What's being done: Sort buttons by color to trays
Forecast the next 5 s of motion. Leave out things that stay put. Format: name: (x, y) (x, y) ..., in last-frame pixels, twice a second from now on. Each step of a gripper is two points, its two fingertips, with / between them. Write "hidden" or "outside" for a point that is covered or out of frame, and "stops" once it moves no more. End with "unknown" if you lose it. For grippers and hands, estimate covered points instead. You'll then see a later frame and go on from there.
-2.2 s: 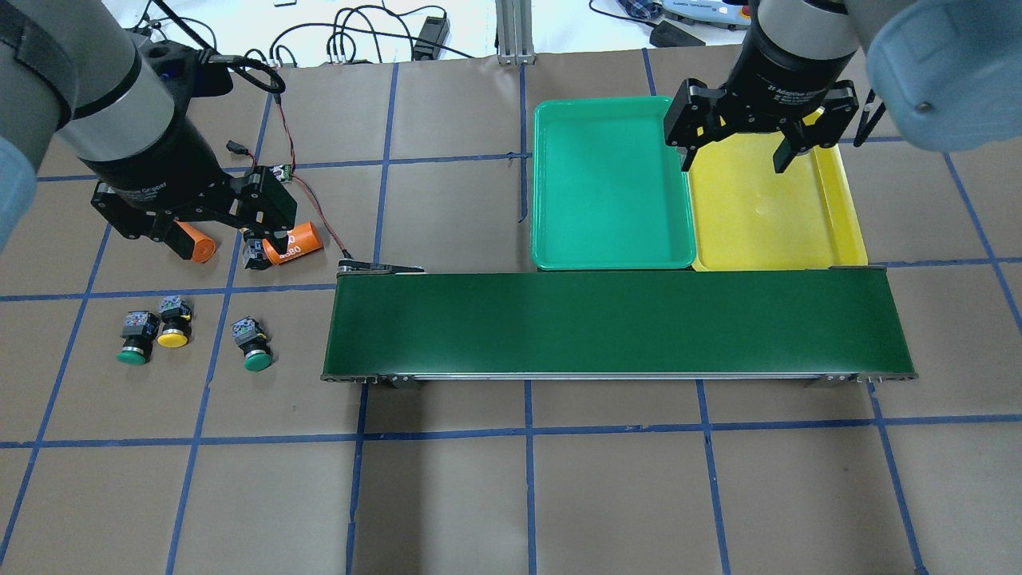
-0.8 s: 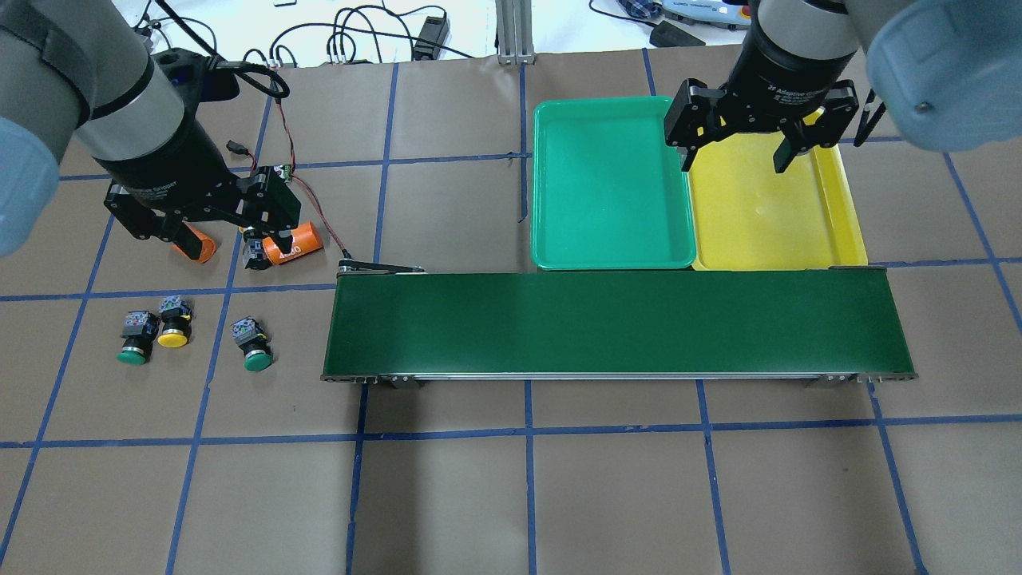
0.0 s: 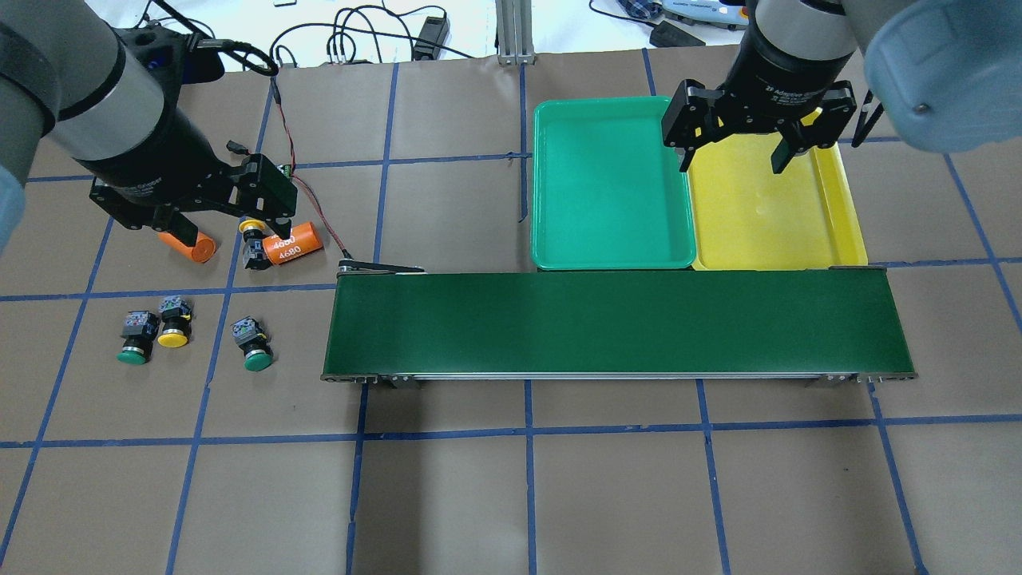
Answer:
robot's left gripper: (196, 240)/(282, 233) (193, 262)/(281, 255) (186, 269)/(274, 262) (142, 271)/(230, 259) (91, 262)/(171, 253) (100, 251)/(167, 253) (131, 240)/(188, 248) (143, 228)/(193, 246) (147, 223)/(191, 244) (155, 224)/(197, 244) (158, 228)/(200, 247)

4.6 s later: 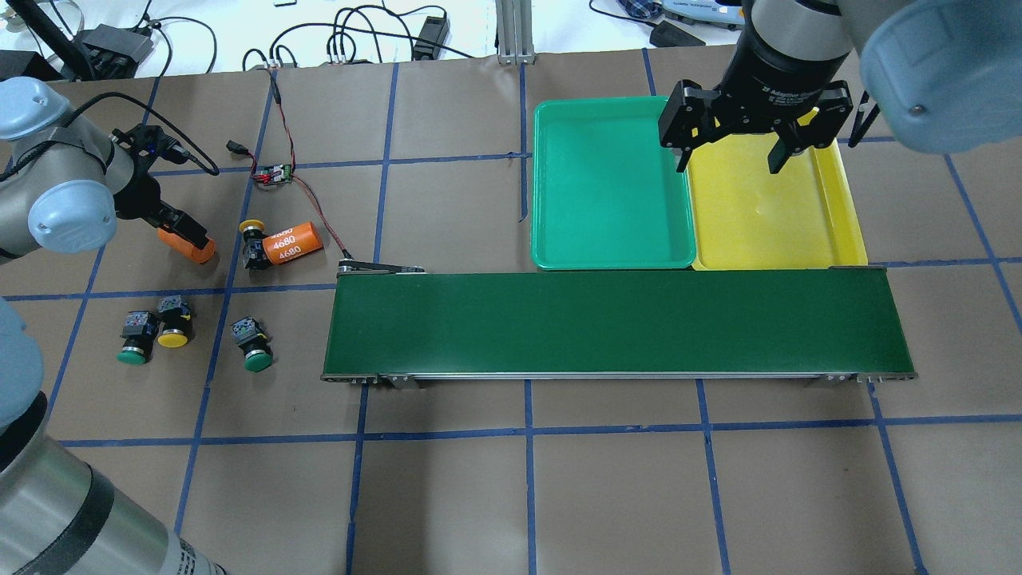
plain orange cylinder: (188, 241) (188, 241) (184, 238) (185, 240) (187, 241) (185, 238) (195, 234) (257, 254) (318, 274) (344, 294) (356, 312)
robot's left gripper: (156, 225)/(198, 245) (158, 228)/(200, 247) (154, 224)/(196, 244) (153, 223)/(195, 244) (160, 229)/(199, 248) (162, 233)/(200, 250) (157, 226)/(204, 231) (203, 252)/(258, 245) (284, 280)/(342, 268) (321, 308)/(378, 299) (326, 314)/(381, 309)

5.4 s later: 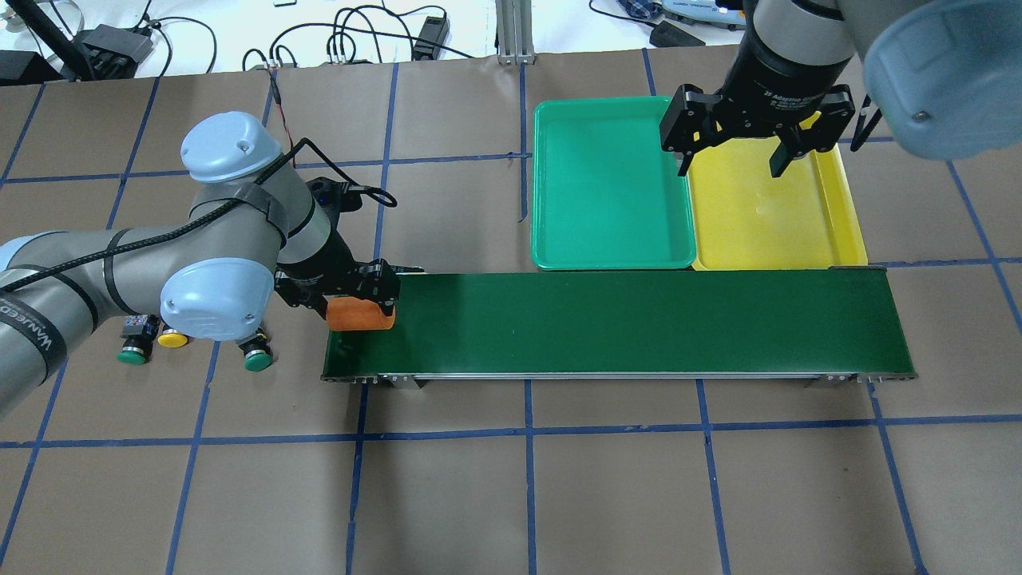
plain orange cylinder: (361, 313) (368, 317) (381, 314) (395, 310) (409, 310) (424, 310) (439, 310) (453, 310) (468, 310) (482, 310) (496, 310)
robot's left gripper: (330, 315)/(385, 312) (332, 315)/(391, 313) (320, 291)/(382, 288) (283, 259)/(344, 250) (252, 233)/(311, 220) (240, 233)/(294, 216) (248, 234)/(299, 217) (250, 235)/(301, 218) (249, 242)/(300, 223) stops

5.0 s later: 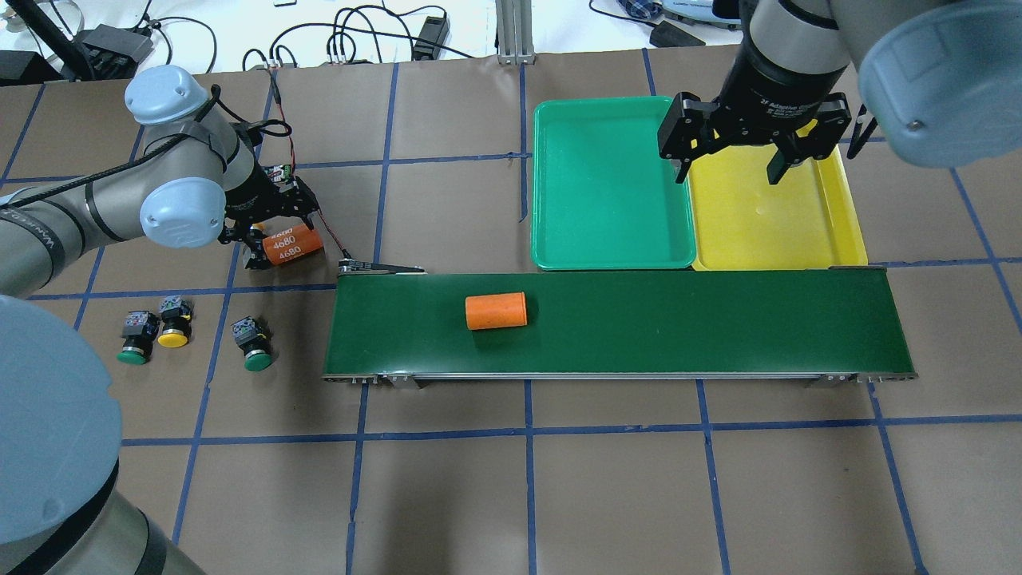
plain orange cylinder: (495, 310) (509, 310) (526, 310) (541, 310) (556, 310) (572, 310) (587, 310) (604, 310) (620, 310) (635, 310) (651, 309)
orange cylinder marked 4680: (292, 243) (292, 243) (292, 241) (295, 243) (295, 243) (296, 243) (298, 240) (299, 227) (318, 238) (341, 279) (354, 292)
robot's left gripper: (253, 246)/(305, 227) (256, 248)/(307, 228) (258, 246)/(309, 227) (257, 243)/(308, 224) (260, 246)/(311, 227) (262, 247)/(313, 228) (270, 247)/(316, 230) (271, 235)/(318, 216) (289, 245)/(341, 232) (310, 282)/(365, 275) (323, 294)/(377, 288)

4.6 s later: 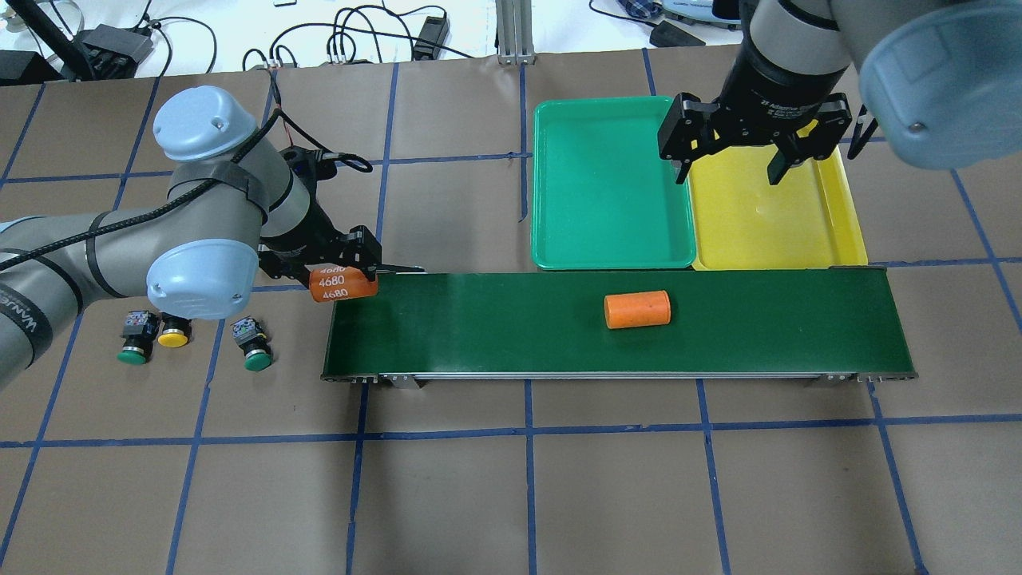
plain orange cylinder: (637, 310) (653, 309) (669, 308) (685, 308) (701, 308) (717, 308) (733, 308) (750, 308) (766, 308) (782, 308) (797, 307)
orange cylinder marked 4680: (343, 283) (356, 293) (368, 303) (384, 303) (400, 303) (415, 303) (429, 303) (445, 303) (460, 303) (475, 303) (489, 303)
yellow push button: hidden hidden hidden hidden hidden (265, 244) (265, 244) (265, 244) (263, 241) (279, 253) (318, 287)
robot's left gripper: (312, 284)/(367, 277) (323, 295)/(378, 289) (332, 300)/(392, 296) (319, 279)/(381, 274) (228, 251)/(291, 235) (206, 232)/(266, 219) (219, 235)/(274, 221) (238, 251)/(287, 238) (257, 255)/(279, 249) (251, 252)/(276, 246) (303, 293)/(330, 290)

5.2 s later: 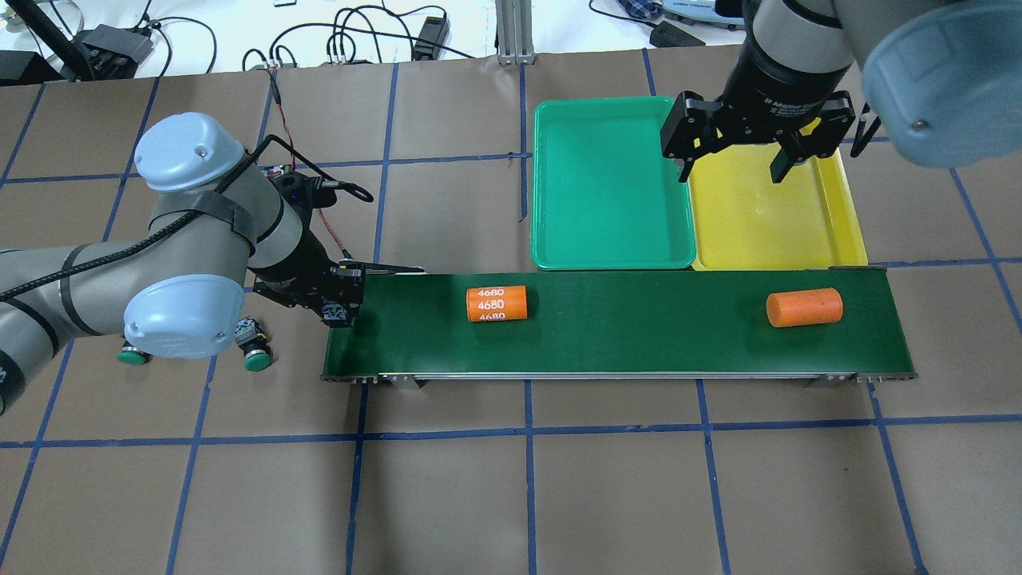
plain orange cylinder: (805, 307) (820, 307) (835, 307) (852, 306) (869, 305) (886, 305) (903, 305) (955, 306) (971, 313) stops
orange cylinder marked 4680: (497, 303) (512, 303) (526, 303) (541, 302) (557, 302) (573, 302) (588, 302) (604, 302) (619, 302) (634, 302) (651, 302)
yellow push button: (337, 303) (346, 313) (353, 313) (371, 310) (387, 309) (401, 309) (416, 308) (432, 308) (446, 308) (462, 308) (477, 307)
green push button: (252, 343) (252, 343) (252, 343) (252, 343) (252, 343) (252, 343) (252, 343) (252, 343) (252, 343) (246, 335) (256, 299)
robot's left gripper: (325, 313)/(352, 312) (337, 327)/(364, 326) (341, 323)/(367, 322) (323, 311)/(379, 310) (255, 284)/(321, 280) (185, 292)/(250, 284) (188, 321)/(248, 308) (206, 337)/(263, 322) (218, 346)/(271, 332) (235, 341)/(259, 335) (234, 291)/(260, 285)

